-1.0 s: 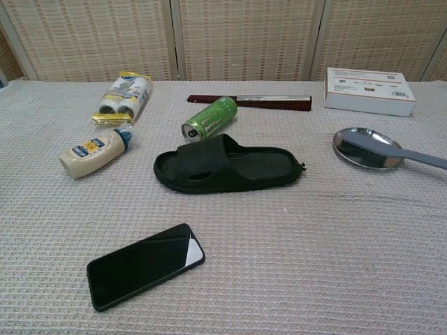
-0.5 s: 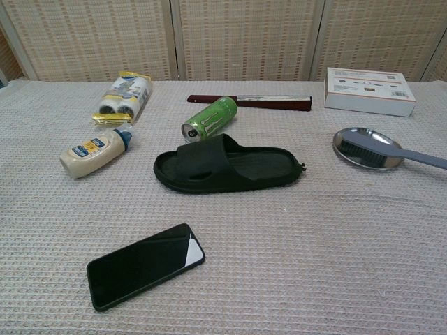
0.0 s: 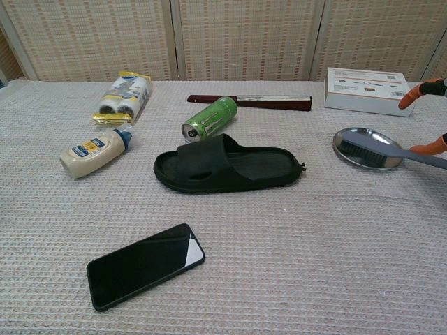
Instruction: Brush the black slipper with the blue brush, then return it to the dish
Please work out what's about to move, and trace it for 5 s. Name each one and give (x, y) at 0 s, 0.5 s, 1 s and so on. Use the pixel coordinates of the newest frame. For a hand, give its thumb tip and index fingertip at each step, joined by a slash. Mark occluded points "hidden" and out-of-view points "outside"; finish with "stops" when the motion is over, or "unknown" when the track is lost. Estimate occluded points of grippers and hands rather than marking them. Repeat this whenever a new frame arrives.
blue brush: (393, 151) (393, 151) (393, 151) (393, 152) (392, 153) (391, 154) (382, 145) (360, 128) (307, 126) (290, 145) (267, 157)
robot hand with orange fingertips: (411, 149)/(401, 107) (397, 152)/(393, 126) (387, 158)/(386, 132) (379, 164)/(377, 138) (375, 163)/(375, 141) (375, 161)/(374, 142) (367, 153)/(364, 133) (345, 137)/(341, 115) (300, 137)/(288, 117) (284, 156)/(273, 137) (257, 169)/(247, 149)

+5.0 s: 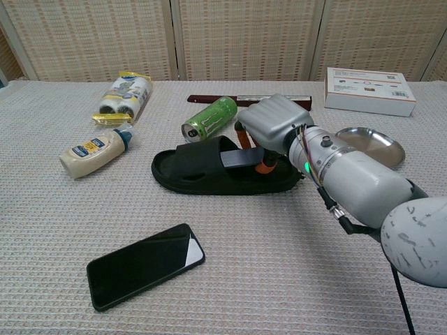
blue brush: (267, 157) (283, 156) (264, 165) (275, 161) (271, 164) (278, 153) (309, 127) (378, 136) (388, 146) (390, 143) (390, 142)
robot hand with orange fingertips: (257, 169)/(247, 149) (279, 167)/(268, 148) (256, 177)/(245, 157) (271, 173)/(259, 153) (266, 176)/(254, 155) (274, 165)/(262, 144) (300, 139)/(290, 117) (366, 147)/(359, 128) (376, 154)/(365, 132) (386, 139)/(362, 107) (394, 134)/(369, 94)

